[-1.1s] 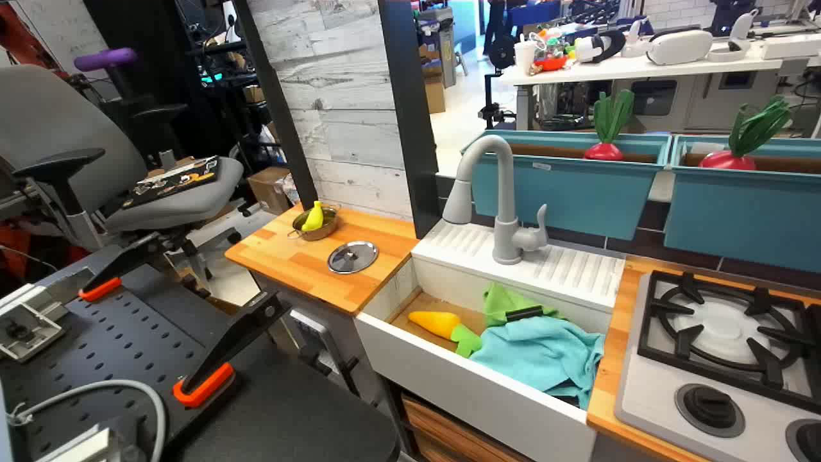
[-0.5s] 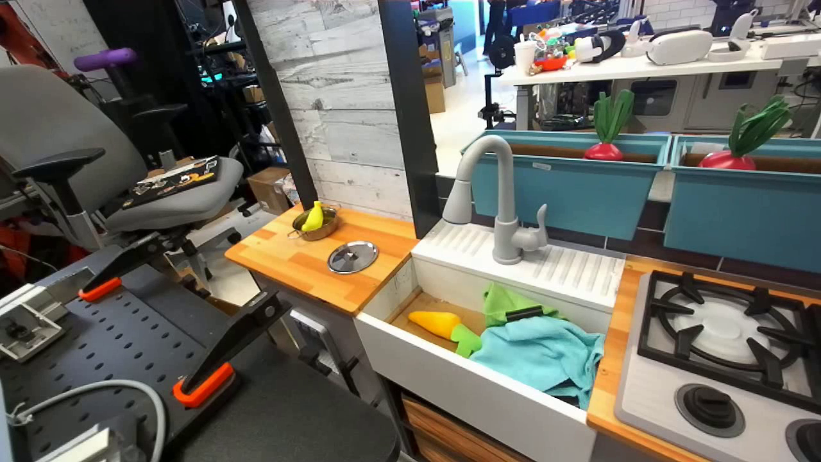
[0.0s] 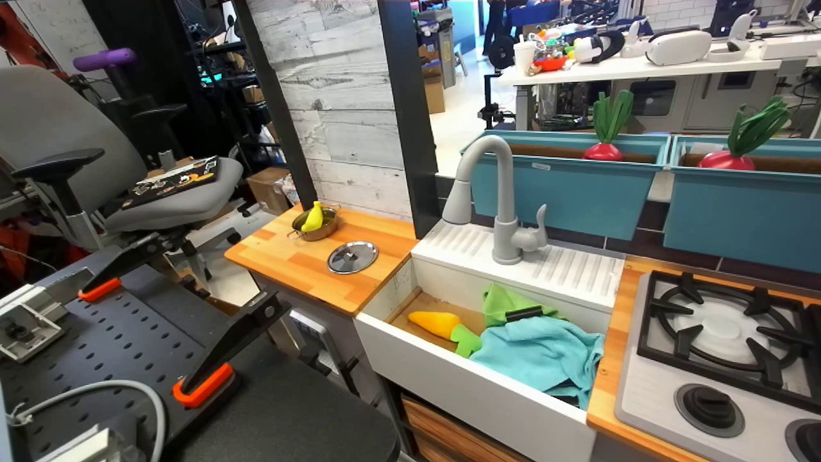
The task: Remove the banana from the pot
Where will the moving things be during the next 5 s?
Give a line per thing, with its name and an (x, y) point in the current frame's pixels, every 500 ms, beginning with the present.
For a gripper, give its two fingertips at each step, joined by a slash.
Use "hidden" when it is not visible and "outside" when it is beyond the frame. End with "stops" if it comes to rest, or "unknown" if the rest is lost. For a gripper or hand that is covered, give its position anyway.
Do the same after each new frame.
gripper: outside (156, 63)/(127, 46) (243, 120)/(211, 98) (279, 157)/(248, 140) (306, 180)/(276, 166) (308, 179)/(279, 166) (309, 187)/(282, 173) (304, 210)/(280, 197) (317, 210)/(293, 198) (326, 213)/(306, 204) (323, 214)/(317, 211)

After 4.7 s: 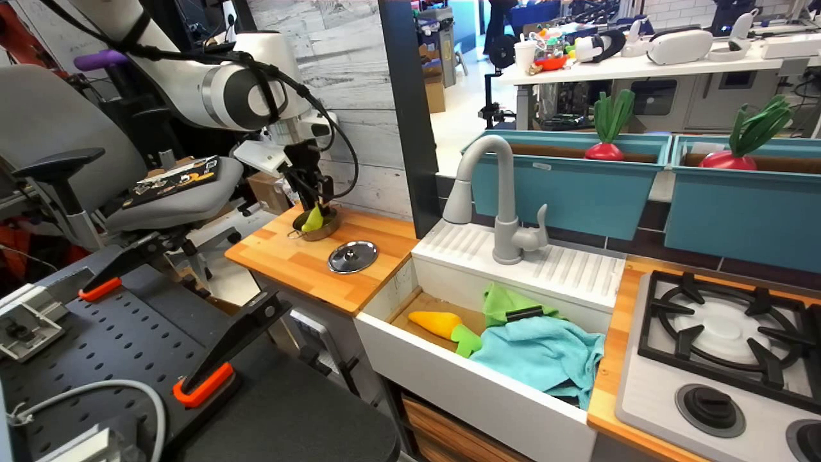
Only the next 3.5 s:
yellow toy banana: (313, 218) (307, 213) (300, 208) (290, 202) (278, 214) (267, 225) (270, 231) (273, 237)
gripper: (326, 214)/(312, 208) (322, 214)/(318, 211) (321, 213)/(317, 211) (309, 200)/(305, 198) (284, 209)/(279, 207) (285, 225)/(281, 223) (297, 230)/(281, 223) (291, 225)/(266, 215)

